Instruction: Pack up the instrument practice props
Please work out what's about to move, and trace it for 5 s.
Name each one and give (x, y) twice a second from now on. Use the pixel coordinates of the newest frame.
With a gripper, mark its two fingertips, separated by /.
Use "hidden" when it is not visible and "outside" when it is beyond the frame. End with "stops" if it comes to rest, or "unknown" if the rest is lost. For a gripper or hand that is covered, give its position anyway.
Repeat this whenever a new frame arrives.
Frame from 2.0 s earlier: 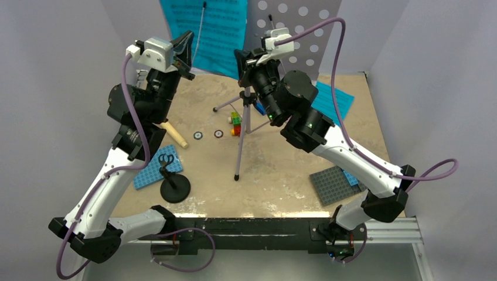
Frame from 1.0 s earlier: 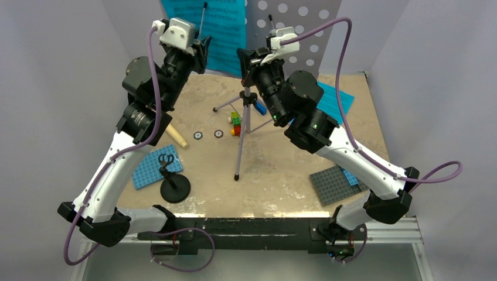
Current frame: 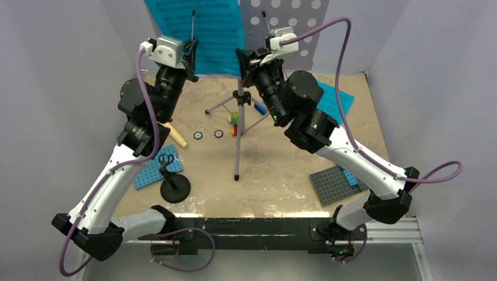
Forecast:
blue sheet of music: (200, 33) (217, 37) (263, 58) (308, 110) (312, 108) (333, 114) (338, 121) (331, 131) (328, 90) (338, 34) (309, 100)
robot's left gripper: (195, 38)/(195, 38) (193, 40)/(193, 40) (192, 41)/(192, 41) (180, 37)/(204, 45) (151, 70)/(180, 79) (159, 87)/(185, 95) (168, 93)/(191, 100) (177, 100)/(197, 106) (192, 118)/(208, 123) (187, 124)/(201, 131) (197, 134)/(211, 138)
robot's right gripper: (239, 48)/(239, 48) (250, 48)/(250, 48) (306, 56)/(306, 56) (348, 100)/(348, 100) (329, 124)/(329, 124) (347, 133)/(347, 133) (344, 145)/(344, 145) (337, 152)/(337, 152) (327, 124)/(327, 124) (327, 48)/(327, 48) (320, 116)/(320, 116)

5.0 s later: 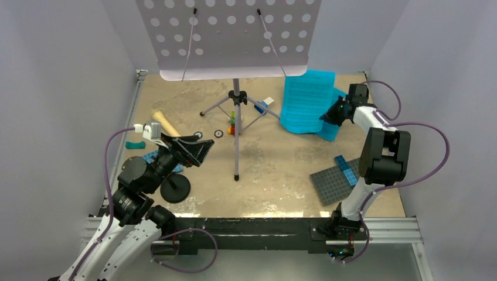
blue sheet of music: (308, 102) (317, 105) (319, 108) stops
robot's left gripper: (199, 135)/(212, 139) (200, 138)/(214, 141) (196, 141)/(213, 142) (188, 152)/(206, 145) (181, 161)/(200, 152) (177, 161)/(196, 152) (187, 148)/(207, 146) (210, 105)/(230, 116) (225, 83)/(240, 94) (227, 65)/(243, 76) (228, 63)/(242, 72)
robot's right gripper: (321, 118)/(321, 118) (330, 116)/(330, 117) (325, 90)/(341, 102) (288, 134)/(306, 137) (290, 139)/(309, 138) (291, 144)/(311, 142) (289, 146)/(309, 144) (289, 147)/(308, 144) (289, 148)/(308, 145) (285, 150)/(304, 147) (284, 151)/(302, 148)

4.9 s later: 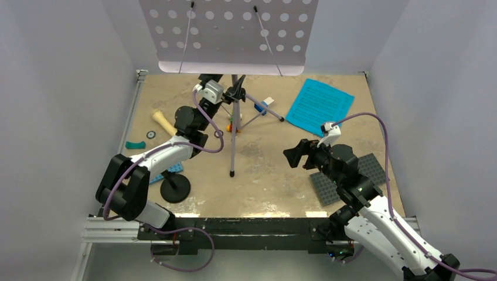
lilac perforated music stand: (231, 69) (231, 69) (231, 69) (230, 72) (230, 79) (232, 84) (229, 88) (227, 88) (232, 88) (236, 89) (236, 89)
robot's left gripper: (228, 64)/(243, 74) (228, 59)/(241, 66) (235, 61)/(239, 63) (233, 64)/(237, 66) (234, 76)/(238, 78) (239, 90)/(242, 94) (237, 94)/(240, 98) stops
robot's right gripper: (284, 151)/(303, 148) (284, 151)/(302, 148) (284, 150)/(302, 147) (288, 147)/(307, 144) (293, 148)/(312, 145) (288, 151)/(306, 147) (275, 148)/(291, 145) (263, 138)/(278, 131) (247, 135)/(255, 130) (240, 134)/(246, 132) (238, 136)/(244, 133)

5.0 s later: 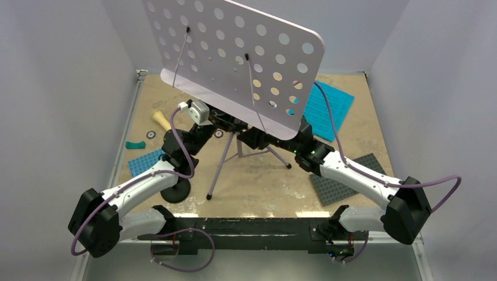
robot's right gripper: (238, 135)/(242, 133) (239, 133)/(241, 131) (239, 131)/(241, 129) (242, 133)/(252, 123) (241, 132)/(251, 122) (241, 133)/(253, 121) (238, 127)/(245, 120) (236, 131)/(242, 125) (238, 126)/(239, 126) (236, 126)/(236, 125) (237, 132)/(249, 119)

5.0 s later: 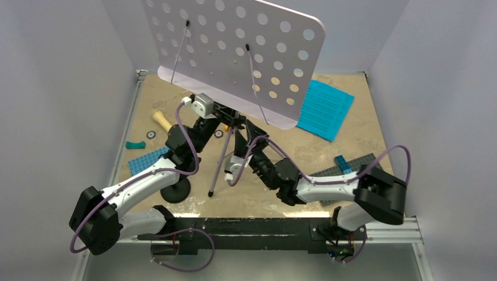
robot's right gripper: (235, 131)/(245, 121) (241, 162)/(256, 145) (256, 149)/(268, 146) (240, 131)/(243, 137) (237, 127)/(237, 131) (237, 128)/(237, 131) (237, 129)/(240, 130) (238, 124)/(241, 127) (237, 126)/(239, 128) (235, 126)/(238, 130) (234, 130)/(235, 130)

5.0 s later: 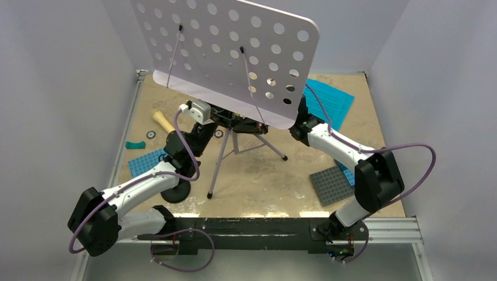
lilac perforated music stand: (228, 85) (231, 85) (229, 84) (230, 84) (237, 84) (237, 83) (229, 88) (219, 95) (209, 99) (197, 102) (191, 105)
robot's left gripper: (234, 92)/(239, 95) (237, 93)/(241, 96) (235, 90)/(240, 93) (236, 90)/(240, 92) (241, 93)/(245, 96) (241, 93)/(245, 96) (238, 102)/(241, 105) (233, 109)/(237, 112) (228, 116)/(232, 119) (219, 121)/(223, 124) (217, 124)/(221, 126)
robot's right gripper: (234, 130)/(235, 130) (238, 130)/(239, 129) (237, 124)/(238, 123) (238, 123)/(239, 122) (248, 141)/(262, 126) (251, 178)/(261, 166) (267, 159)/(279, 152) (253, 156)/(267, 143) (240, 158)/(251, 140) (225, 162)/(236, 142) (213, 156)/(226, 138)

